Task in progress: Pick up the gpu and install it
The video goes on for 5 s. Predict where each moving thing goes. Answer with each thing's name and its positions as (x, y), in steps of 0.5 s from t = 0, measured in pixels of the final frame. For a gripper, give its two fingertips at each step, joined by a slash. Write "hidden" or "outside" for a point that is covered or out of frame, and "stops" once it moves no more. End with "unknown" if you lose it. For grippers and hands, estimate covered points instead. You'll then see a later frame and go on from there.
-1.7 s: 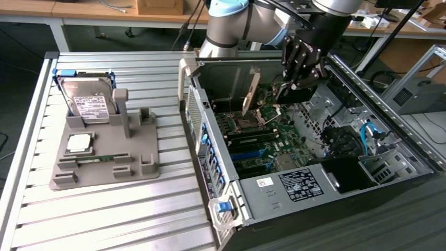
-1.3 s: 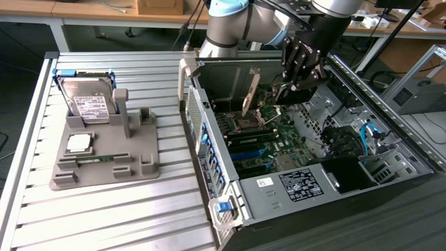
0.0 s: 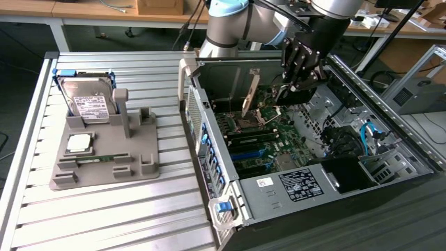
black two-finger gripper: (291, 95)/(286, 89) (291, 95)/(286, 89) (290, 96)/(286, 90) (289, 98)/(286, 91) (289, 99)/(285, 93) (288, 100)/(284, 94) (288, 101)/(284, 95) stops

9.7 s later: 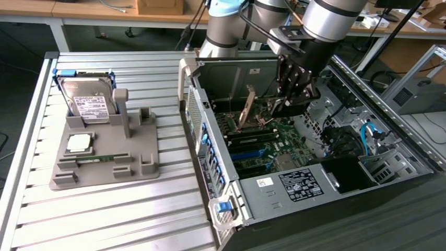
graphics card with metal bracket: (274, 107) (274, 108) (273, 109) (273, 110) (273, 111) (273, 112) (272, 113) stops
black two-finger gripper: (285, 109)/(281, 102) (285, 110)/(281, 103) (285, 111)/(281, 104) (284, 112)/(281, 105) (284, 113)/(281, 106) (284, 114)/(280, 108) (284, 115)/(280, 109) stops

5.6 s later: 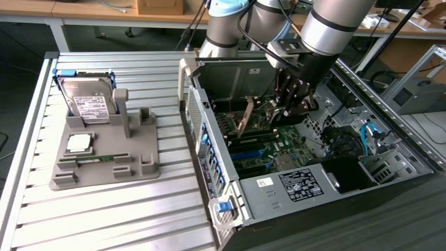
black two-finger gripper: (283, 119)/(279, 112) (283, 119)/(279, 113) (282, 120)/(279, 114) (282, 121)/(279, 114) (282, 121)/(278, 115) (282, 122)/(278, 116) (281, 123)/(278, 117) (281, 124)/(278, 118) stops

